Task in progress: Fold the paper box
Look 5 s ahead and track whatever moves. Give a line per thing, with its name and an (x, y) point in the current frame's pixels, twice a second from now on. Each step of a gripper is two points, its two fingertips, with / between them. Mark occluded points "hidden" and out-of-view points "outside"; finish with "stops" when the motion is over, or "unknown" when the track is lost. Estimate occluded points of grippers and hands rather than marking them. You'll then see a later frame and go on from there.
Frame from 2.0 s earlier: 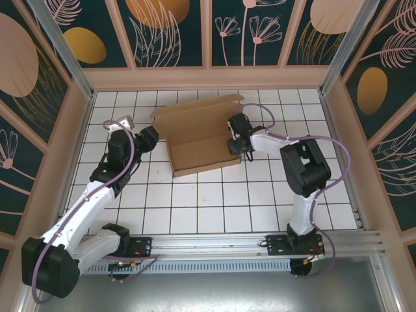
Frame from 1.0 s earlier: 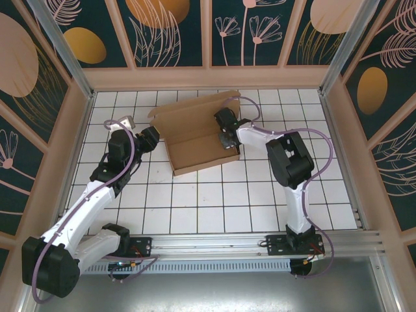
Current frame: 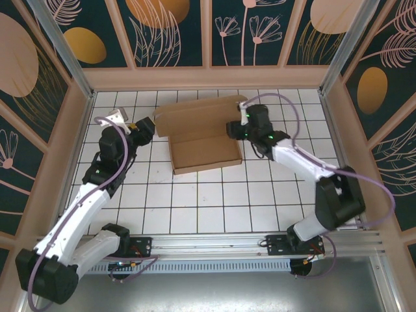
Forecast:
brown cardboard box: (202, 133) (202, 133) (202, 133) (202, 133) (202, 133) (201, 132) (201, 130) (199, 128) (196, 126) (198, 126) (199, 131)
robot's left gripper: (135, 124)/(148, 118) (133, 126)/(150, 125) (137, 123)/(152, 126) (150, 115)/(162, 124) (148, 112)/(159, 120) (152, 116)/(161, 123) (158, 120)/(159, 121) (159, 119)/(159, 119) (158, 119)/(158, 119) (162, 120)/(162, 120) (165, 123)/(166, 123)
robot's right gripper: (229, 126)/(242, 123) (235, 114)/(246, 106) (245, 114)/(253, 103) (242, 116)/(247, 106) (239, 118)/(243, 108) (238, 116)/(241, 109) (238, 114)/(238, 114) (236, 115)/(236, 115) (229, 113)/(230, 113) (231, 111)/(231, 111) (233, 118)/(234, 118)

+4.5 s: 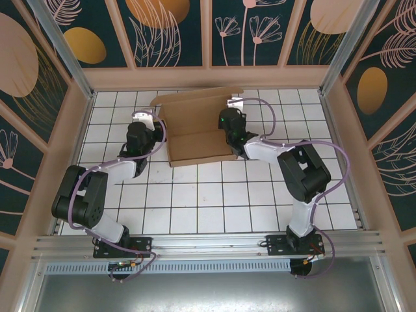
brown cardboard box: (198, 126) (199, 131) (200, 136) (198, 143) (197, 150) (196, 155) (196, 155) (197, 155) (197, 154) (199, 152) (201, 150)
robot's left gripper: (162, 120)/(162, 120) (165, 122)/(165, 122) (167, 128)/(167, 128) (166, 133)/(166, 133) (163, 140)/(164, 140) (163, 143)/(163, 143) (163, 147)/(163, 147) (162, 148)/(162, 148) (162, 146)/(162, 146) (163, 146)/(163, 146) (166, 141)/(166, 141)
robot's right gripper: (231, 111)/(231, 111) (233, 117)/(234, 118) (235, 124)/(235, 124) (234, 131)/(234, 131) (233, 140)/(233, 140) (232, 147)/(233, 147) (231, 153)/(233, 153) (225, 161)/(237, 158) (233, 164)/(245, 161) (263, 148)/(273, 150) (245, 113)/(246, 113)

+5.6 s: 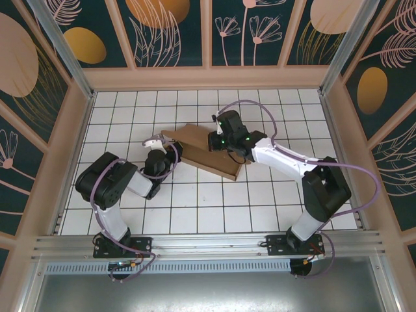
brown cardboard box: (208, 150) (209, 150) (210, 151) (210, 152) (211, 152) (215, 153) (218, 153) (219, 153) (220, 153) stops
robot's left gripper: (173, 144)/(178, 142) (171, 148)/(175, 145) (154, 143)/(157, 141) (188, 129)/(188, 129) (172, 112)/(172, 112) (183, 140)/(186, 137) (184, 145)/(186, 142) (182, 149)/(188, 143) (184, 154)/(191, 148) (189, 157)/(195, 150) (186, 157)/(193, 152)
robot's right gripper: (210, 139)/(210, 139) (215, 144)/(215, 144) (217, 148)/(218, 148) (216, 150)/(216, 150) (216, 150)/(216, 150) (221, 151)/(222, 151) (222, 152)/(224, 151) (221, 151)/(225, 150) (221, 152)/(225, 151) (225, 144)/(231, 143) (225, 151)/(230, 151)

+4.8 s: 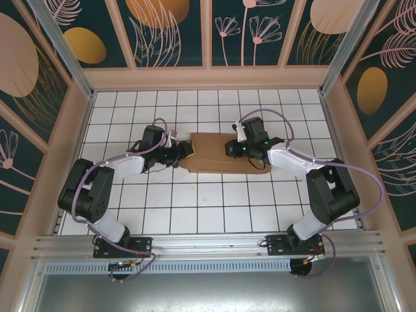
robot's left gripper: (189, 158)/(195, 152) (183, 156)/(190, 151) (187, 155)/(193, 150) (189, 155)/(195, 149) (175, 141)/(178, 139) (196, 148)/(196, 148) (196, 149)/(196, 149) (196, 149)/(196, 148) (184, 130)/(188, 129) (204, 134)/(206, 133) (211, 140)/(211, 140)
robot's right gripper: (227, 149)/(232, 149) (224, 150)/(230, 149) (222, 149)/(229, 148) (223, 150)/(229, 149) (223, 152)/(229, 151) (221, 148)/(229, 147) (247, 141)/(247, 141) (247, 149)/(247, 149) (241, 144)/(248, 145) (220, 159)/(231, 155) (216, 166)/(221, 148)

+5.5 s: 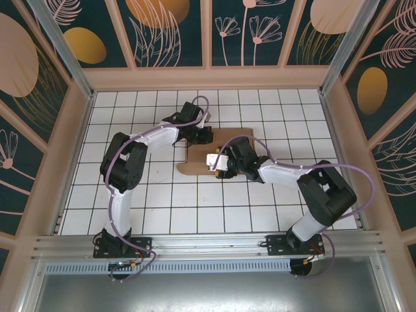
brown cardboard box: (220, 152) (221, 146) (222, 145) (223, 146) (224, 148) (224, 148) (223, 147) (221, 147) (218, 146) (222, 148) (216, 136)
robot's left gripper: (212, 140)/(212, 140) (213, 138)/(213, 138) (212, 138)/(215, 137) (182, 124)/(186, 123) (183, 142)/(187, 141) (177, 141)/(189, 138) (187, 144)/(194, 141) (185, 144)/(188, 142) (184, 144)/(187, 142) (163, 124)/(169, 119) (183, 134)/(194, 130)
robot's right gripper: (216, 170)/(217, 154) (217, 160)/(218, 153) (214, 160)/(218, 147) (243, 123)/(255, 120) (250, 135)/(260, 140) (249, 140)/(259, 146) (246, 140)/(256, 146) (245, 137)/(255, 145) (236, 141)/(242, 148) (239, 145)/(243, 151) (235, 135)/(238, 142)

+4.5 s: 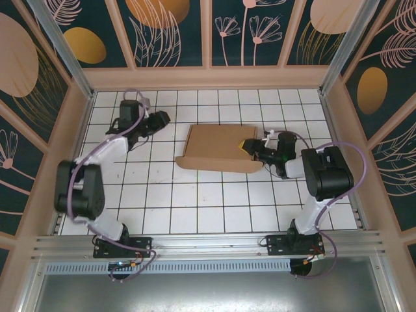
brown cardboard box: (222, 148) (216, 136) (217, 140) (216, 139) (215, 138) (215, 136) (213, 133) (203, 123) (201, 120) (203, 120) (205, 120)
robot's left gripper: (163, 123)/(169, 118) (183, 134)/(194, 130) (193, 142)/(201, 152) (201, 147)/(206, 159) (200, 145)/(206, 156) (201, 145)/(208, 157) (199, 140)/(208, 154) (187, 126)/(197, 137) (185, 122)/(194, 132) (186, 124)/(191, 130) (192, 122)/(196, 130)
robot's right gripper: (240, 145)/(243, 151) (235, 135)/(238, 142) (235, 134)/(238, 142) (233, 133)/(237, 141) (231, 132)/(234, 140) (232, 130)/(235, 139) (231, 128)/(234, 138) (226, 120)/(226, 130) (226, 119)/(225, 128) (226, 119)/(226, 129) (252, 113)/(253, 126)

